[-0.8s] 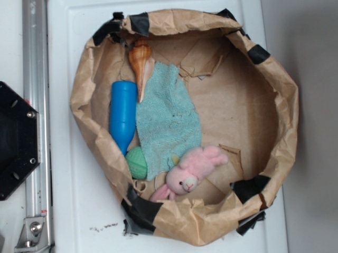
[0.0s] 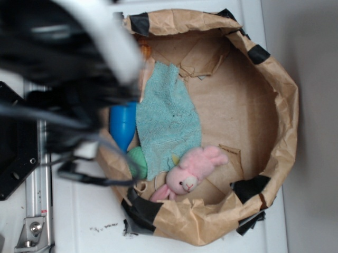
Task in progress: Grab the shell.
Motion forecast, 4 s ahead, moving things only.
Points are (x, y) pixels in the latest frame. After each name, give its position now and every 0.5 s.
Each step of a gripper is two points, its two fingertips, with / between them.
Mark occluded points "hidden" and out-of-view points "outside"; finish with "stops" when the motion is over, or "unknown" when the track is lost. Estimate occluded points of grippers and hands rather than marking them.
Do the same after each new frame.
orange spiral seashell: (142, 66) hidden hidden hidden hidden (141, 64) (166, 74) (197, 86) (215, 93)
black robot gripper: (79, 119)/(114, 90) (93, 105)/(129, 80) (106, 92)/(145, 71) (119, 82)/(158, 64) (124, 78)/(156, 62) (130, 74)/(153, 61) (155, 83)/(176, 69) (184, 94)/(205, 79) (202, 101)/(223, 84)

